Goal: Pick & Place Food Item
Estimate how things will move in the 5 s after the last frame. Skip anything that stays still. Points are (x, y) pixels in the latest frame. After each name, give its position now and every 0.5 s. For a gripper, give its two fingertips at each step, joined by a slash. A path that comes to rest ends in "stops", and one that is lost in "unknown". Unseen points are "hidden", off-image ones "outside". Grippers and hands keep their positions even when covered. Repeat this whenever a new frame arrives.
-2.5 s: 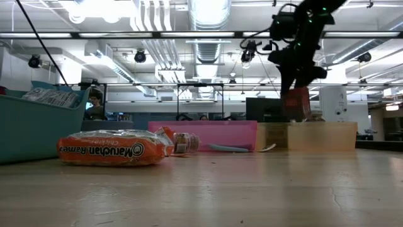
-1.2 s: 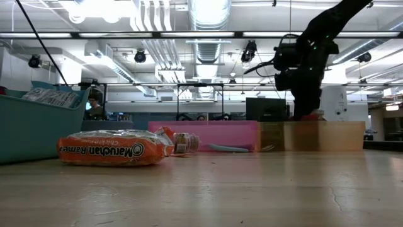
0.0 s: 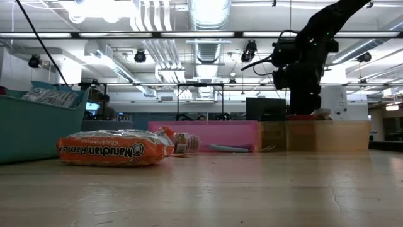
robot's left gripper: outside outside outside (124, 2)/outside stops
robot's right gripper: (291, 115)/(296, 126) (289, 111)/(297, 122) (287, 104)/(294, 115) (273, 94)/(279, 106) (281, 73)/(286, 95) (316, 40)/(319, 68) (402, 68)/outside outside outside outside outside

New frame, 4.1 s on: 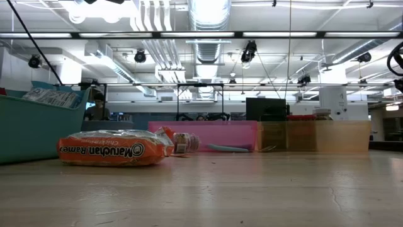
taco seasoning packet: hidden hidden hidden (340, 68) (290, 65) (230, 45) (213, 38) (207, 37) (201, 42) (195, 49) (188, 55)
robot's left gripper: (123, 3)/outside (123, 3)/outside (123, 3)/outside (138, 6)/outside (145, 49)/(150, 17) (148, 47)/(150, 16) (174, 33)/outside (185, 41)/(191, 5) (185, 24)/(185, 23) (181, 30)/(181, 30) (168, 38)/(168, 38)
robot's right gripper: outside outside outside (365, 68)/(365, 69) (255, 58)/(256, 58) (211, 37)/(211, 38) (194, 29)/(195, 29) (190, 28)/(191, 28) (190, 28)/(191, 28) (187, 34)/(192, 37) (180, 23)/(197, 45)

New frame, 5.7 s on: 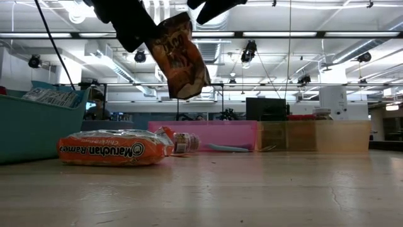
taco seasoning packet: (178, 57) (171, 49) (175, 40) (180, 31) (183, 31) (190, 36) (228, 54) (272, 60) (302, 76) (316, 82) (322, 92)
robot's left gripper: (158, 36)/(158, 36) (149, 29)/(149, 29) (153, 14)/(153, 14) (154, 7)/(154, 7) (157, 1)/(157, 1) (170, 7)/outside (166, 11)/outside outside outside outside outside
robot's right gripper: (193, 7)/(200, 23) outside/(189, 8) outside/(177, 11) (169, 1)/(175, 14) (173, 12)/(174, 12) (176, 8)/(176, 8) (218, 35)/(218, 35) (268, 41)/(268, 41) (301, 59)/(301, 59) (317, 65)/(317, 65) (328, 80)/(328, 80)

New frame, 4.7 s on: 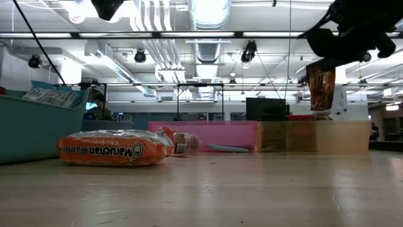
taco seasoning packet: (322, 85) (322, 97) (323, 110) (326, 116) (331, 122) (335, 127) (332, 125) stops
robot's left gripper: outside outside outside outside outside outside outside (141, 2)/outside (134, 19)/outside (132, 24)/outside (131, 35)/(125, 1)
robot's right gripper: (322, 69)/(322, 69) (331, 86)/(331, 86) (321, 95)/(321, 95) (332, 107)/(333, 107) (336, 111)/(337, 111) (336, 112)/(336, 112) (328, 114)/(342, 112) (316, 102)/(330, 100) (304, 87)/(318, 87) (275, 74)/(286, 80) (236, 97)/(248, 104)

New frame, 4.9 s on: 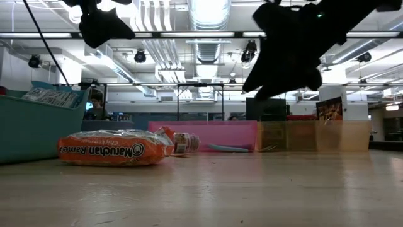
Maruchan ramen packet: (115, 148) (115, 148) (115, 148) (115, 148) (115, 148) (117, 147) (119, 147) (121, 146) (129, 135) (147, 98) (134, 58)
robot's left gripper: (133, 36)/(128, 3) (133, 61)/(132, 35) (143, 104)/(134, 93) (167, 123)/(152, 120) (166, 133)/(152, 131) (162, 140)/(149, 139) (162, 140)/(158, 140) (160, 140)/(160, 140) (161, 120)/(161, 120) (151, 58)/(151, 58) (140, 12)/(140, 12)
robot's right gripper: (245, 90)/(256, 98) (219, 83)/(231, 88) (245, 73)/(253, 74) (259, 67)/(265, 68) (267, 61)/(273, 63) stops

